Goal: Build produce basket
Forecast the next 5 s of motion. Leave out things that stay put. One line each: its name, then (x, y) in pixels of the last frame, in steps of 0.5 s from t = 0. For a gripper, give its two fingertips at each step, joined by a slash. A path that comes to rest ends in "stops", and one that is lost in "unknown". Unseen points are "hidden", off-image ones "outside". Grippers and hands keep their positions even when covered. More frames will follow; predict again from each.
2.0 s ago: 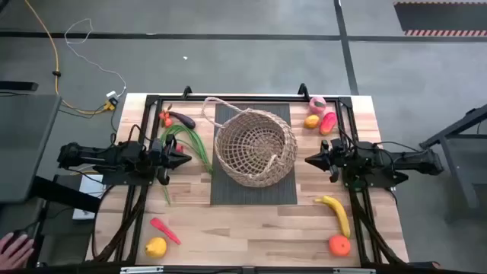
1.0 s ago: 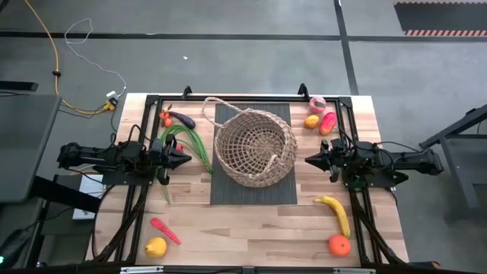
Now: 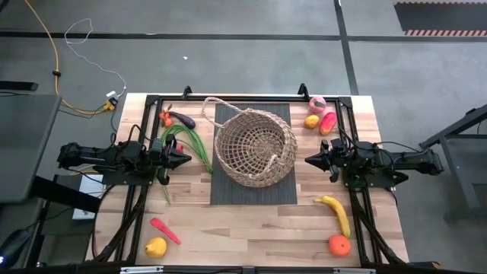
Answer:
robot's left gripper: (191, 159)/(191, 159) (191, 159)/(191, 159) (191, 159)/(191, 159) (191, 159)/(191, 159) (191, 159)/(191, 159) (191, 159)/(191, 159) (191, 159)/(191, 159) (191, 159)/(191, 159) (191, 159)/(191, 159) (191, 159)/(191, 159) (175, 135)/(175, 135)
robot's right gripper: (305, 160)/(305, 160) (305, 160)/(305, 160) (305, 160)/(305, 160) (305, 160)/(305, 160) (305, 160)/(305, 160) (305, 160)/(305, 160) (305, 160)/(305, 160) (313, 147)/(313, 147) (318, 139)/(318, 139) (304, 140)/(304, 140) (305, 136)/(305, 136)

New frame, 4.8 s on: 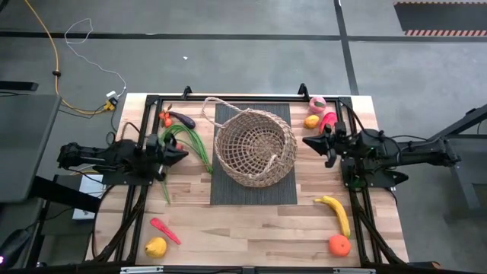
pink-red mango: (328, 123) (328, 123) (328, 123) (328, 123) (328, 123) (328, 123) (328, 124) (329, 125) (330, 126) (321, 114) (313, 103)
robot's left gripper: (188, 153)/(188, 153) (183, 130)/(183, 130) (189, 130)/(189, 130) (189, 126)/(189, 126) stops
robot's right gripper: (302, 139)/(302, 139) (308, 130)/(308, 130) (305, 120)/(305, 120) (325, 106)/(328, 106) (323, 109)/(341, 114) (323, 117)/(341, 123) (319, 120)/(334, 127) (323, 119)/(336, 125) (326, 122)/(335, 125) (326, 109)/(334, 113) (315, 95)/(322, 96)

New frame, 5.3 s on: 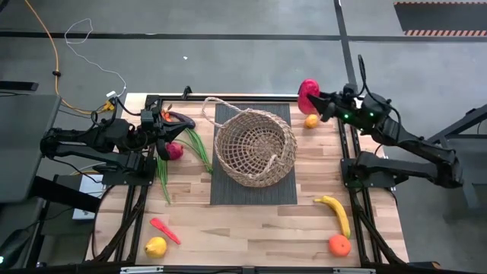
pink-red mango: (308, 97) (289, 103) (269, 109) (256, 122) (247, 139) (243, 148) (245, 148) (247, 147) (245, 148) stops
robot's right gripper: (307, 95)/(310, 92) (303, 104)/(304, 99) (276, 106)/(278, 100) (236, 133)/(240, 126) (228, 148)/(237, 143) (235, 144)/(245, 141) (241, 146)/(251, 143) (242, 144)/(252, 141) (239, 147)/(249, 145) (238, 147)/(250, 144) (239, 143)/(251, 137)

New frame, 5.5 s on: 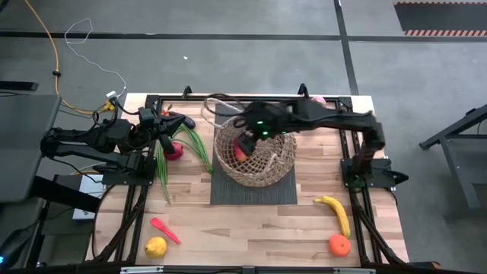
robot's left gripper: (186, 117)/(186, 117) (190, 126)/(190, 126) (190, 126)/(190, 126) (189, 126)/(189, 126) (188, 123)/(189, 129) (189, 119)/(191, 134) (191, 120)/(193, 135) (190, 118)/(194, 132) (191, 118)/(194, 132) (191, 119)/(194, 132) (192, 121)/(194, 136)
robot's right gripper: (238, 140)/(247, 129) (285, 134)/(293, 120) (308, 134)/(313, 121) (305, 130)/(308, 118) (299, 135)/(302, 122) (299, 135)/(302, 122) (303, 137)/(306, 125) (309, 138)/(311, 129) (315, 137)/(315, 136) stops

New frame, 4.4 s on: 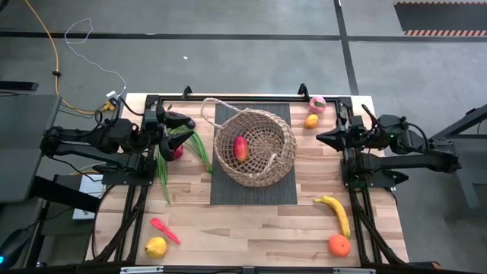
robot's left gripper: (191, 119)/(194, 132) (191, 119)/(194, 133) (195, 123)/(198, 143) (199, 121)/(202, 140) (192, 118)/(203, 135) (171, 137)/(185, 150) (168, 142)/(183, 152) (168, 144)/(182, 154) (168, 145)/(182, 156) (168, 147)/(181, 157) (173, 134)/(185, 144)

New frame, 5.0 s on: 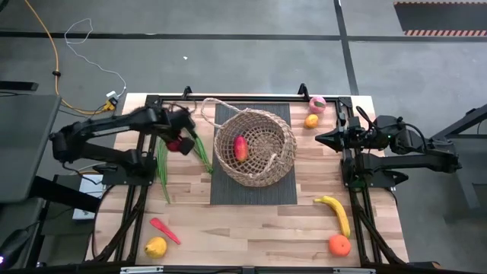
dark red pomegranate: (176, 142) (178, 113) (190, 118) (210, 126) (241, 137) (263, 145) (265, 145) (263, 143) (264, 143) (266, 143) (270, 142)
robot's left gripper: (173, 134)/(185, 144) (177, 96)/(182, 107) (196, 114)/(196, 128) (206, 115)/(207, 127) (247, 131)/(256, 141) (261, 139)/(272, 146) (263, 141)/(274, 149) (260, 137)/(271, 145) (262, 135)/(273, 144) (262, 133)/(273, 144) (270, 133)/(281, 143)

